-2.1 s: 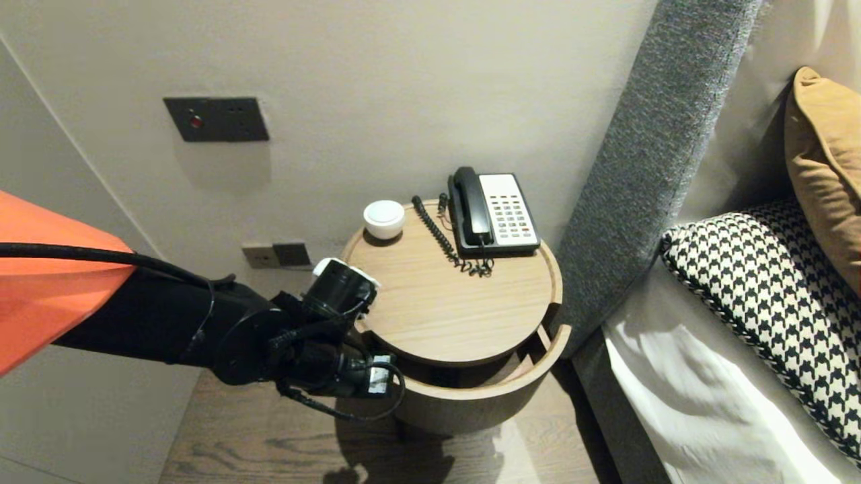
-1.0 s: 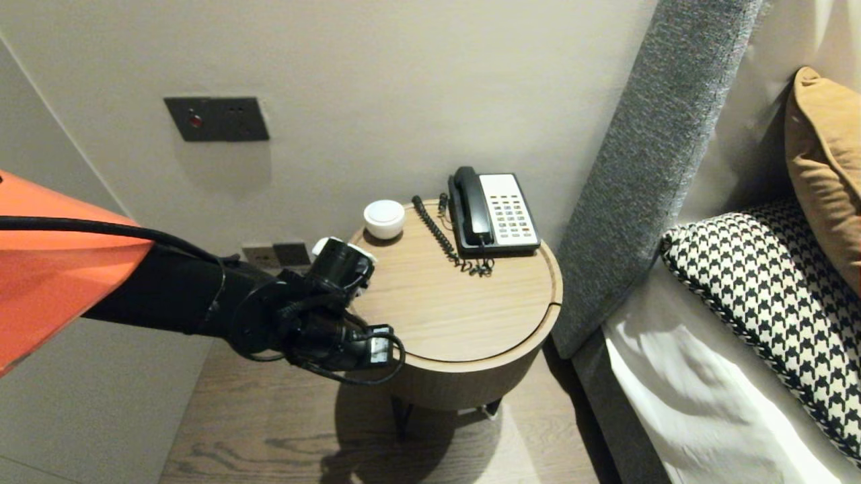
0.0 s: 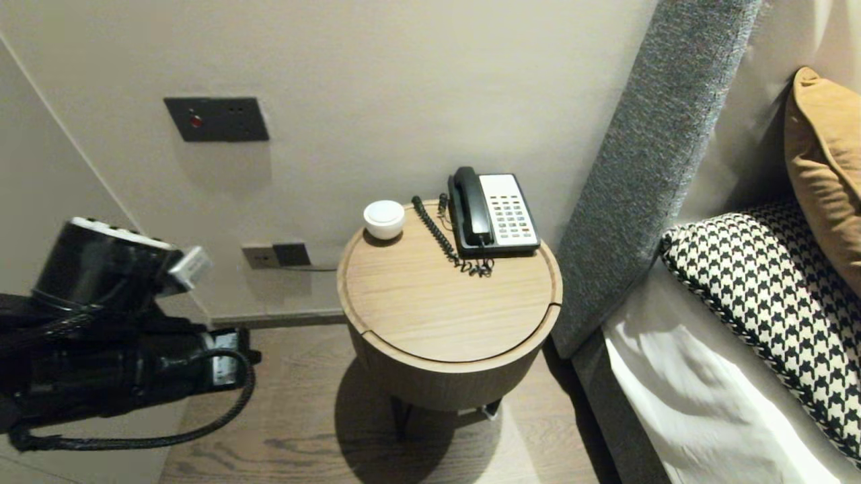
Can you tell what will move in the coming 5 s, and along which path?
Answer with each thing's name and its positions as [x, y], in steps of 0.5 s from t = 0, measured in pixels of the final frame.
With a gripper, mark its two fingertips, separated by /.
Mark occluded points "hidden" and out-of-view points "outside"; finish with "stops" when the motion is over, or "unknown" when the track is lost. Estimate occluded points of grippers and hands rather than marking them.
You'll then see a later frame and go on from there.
robot's left gripper: [256, 358]/[258, 358] [88, 391]/[90, 390] outside outside outside outside outside outside outside outside outside

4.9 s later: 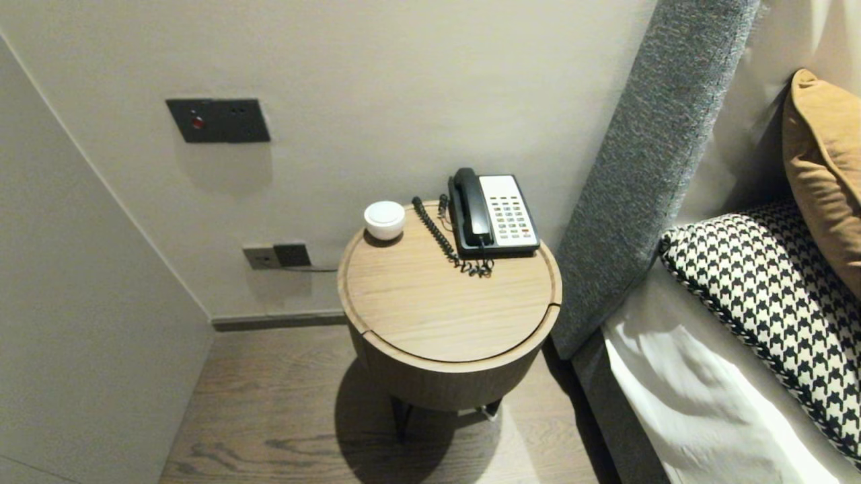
robot's right gripper: outside outside outside outside outside outside outside outside [808, 430]/[812, 431] [716, 372]/[719, 372] [618, 326]/[620, 326]

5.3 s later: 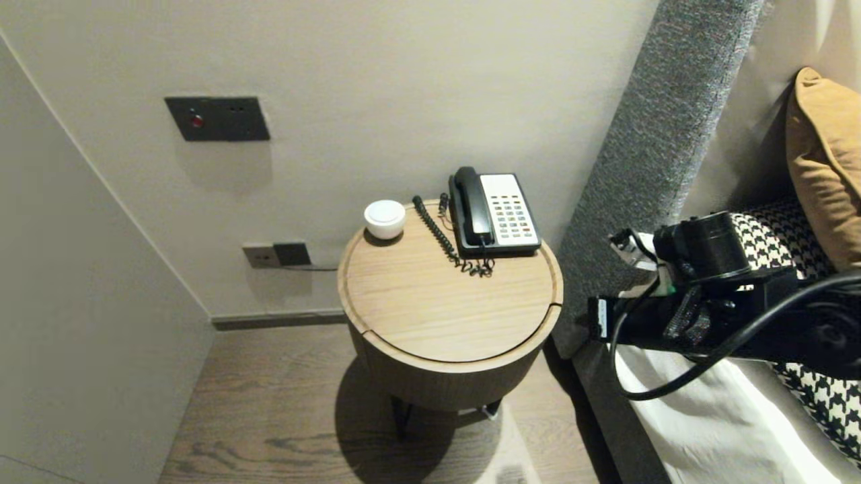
curved wooden drawer: [453, 325] [453, 325] [455, 334] [461, 358] [467, 385] [473, 410] [478, 429] stops
black remote control: hidden hidden hidden [456, 374] [459, 386] [465, 410] [469, 427] stops
robot's right gripper: [577, 321]/[579, 321] [531, 318]/[532, 318] [527, 341]/[529, 341] [535, 364]/[537, 364] [547, 399]/[549, 399] [555, 435]/[557, 434] [573, 467]/[575, 467] [577, 479]/[580, 479] [554, 399]/[556, 399] [534, 386]/[536, 386] [506, 406]/[520, 406]

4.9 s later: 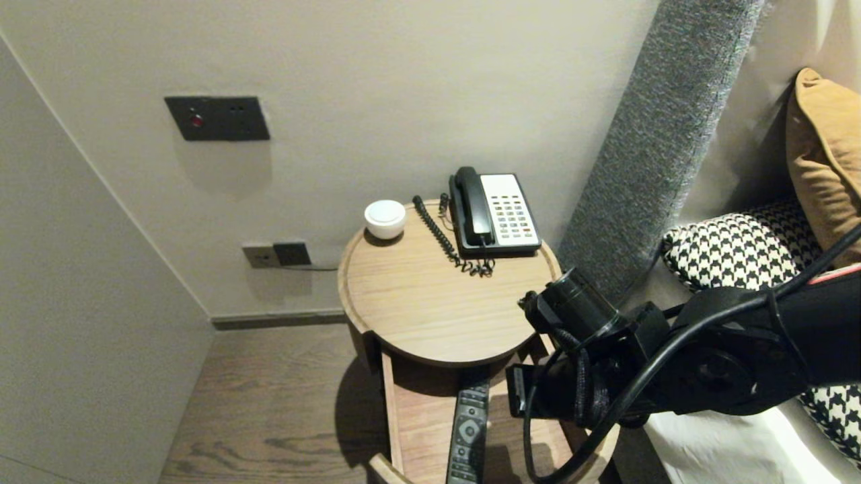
robot's right gripper: [516, 400]/[519, 400] [477, 412]/[518, 412] [460, 401]/[516, 401] [451, 394]/[511, 395] [444, 393]/[503, 394] [444, 399]/[504, 400] [445, 405]/[503, 405] [445, 404]/[505, 404] [448, 396]/[510, 396] [446, 382]/[508, 382] [454, 391]/[516, 390]

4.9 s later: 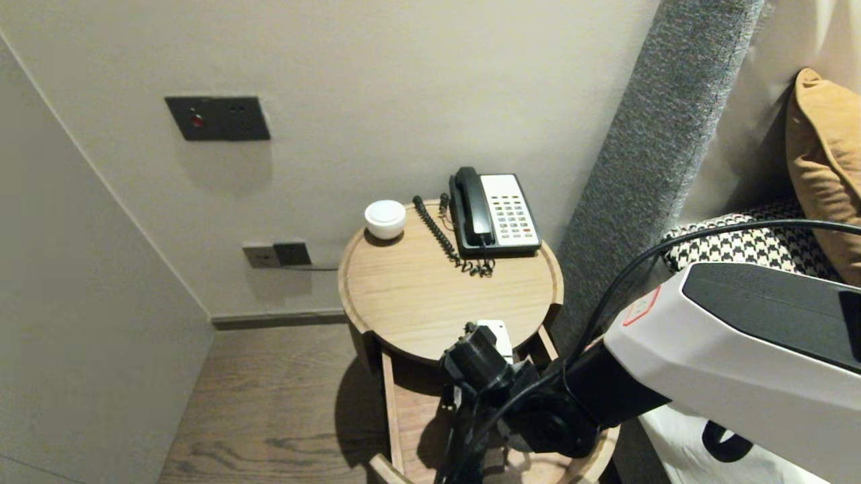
black remote control: [470, 432] [472, 429] [470, 425] [478, 430] [477, 427] [483, 425] [491, 427] [497, 426] [500, 426] [506, 431] [509, 419]
robot's right gripper: [450, 388]/[512, 387] [465, 395]/[527, 395] [469, 393]/[532, 394] [454, 400]/[517, 405] [457, 406]/[520, 409] [470, 404]/[518, 404] [479, 405]/[510, 405] [477, 396]/[508, 396] [480, 390]/[511, 389] [482, 403]/[513, 402] [494, 386]/[523, 389]

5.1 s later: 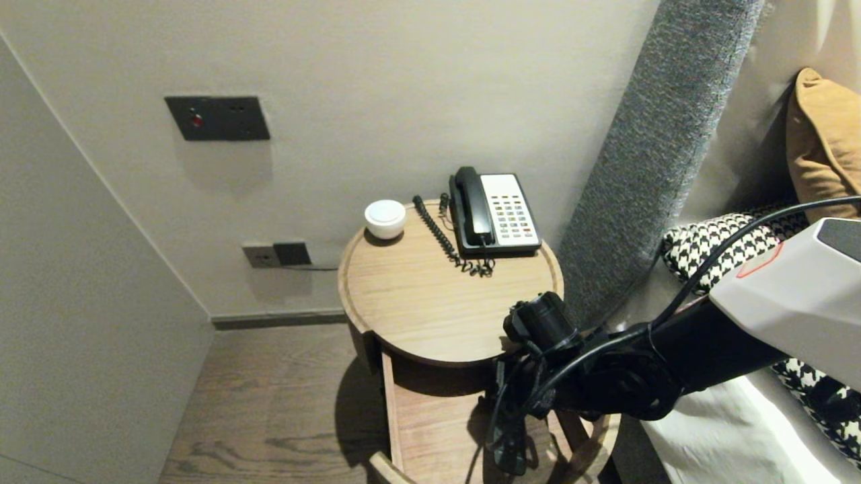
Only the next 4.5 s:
black remote control: [510, 415] [506, 418] [503, 418] [506, 423] [511, 429] [525, 438] [543, 445] [561, 441] [581, 421] [600, 370]
robot's right gripper: [492, 384]/[521, 389] [489, 389]/[517, 397] [486, 394]/[514, 405] [486, 391]/[514, 406] [491, 401]/[521, 417] [506, 426]/[538, 441] [519, 431]/[553, 445] [536, 431]/[571, 447] [549, 399]/[584, 416] [563, 340]/[599, 350]

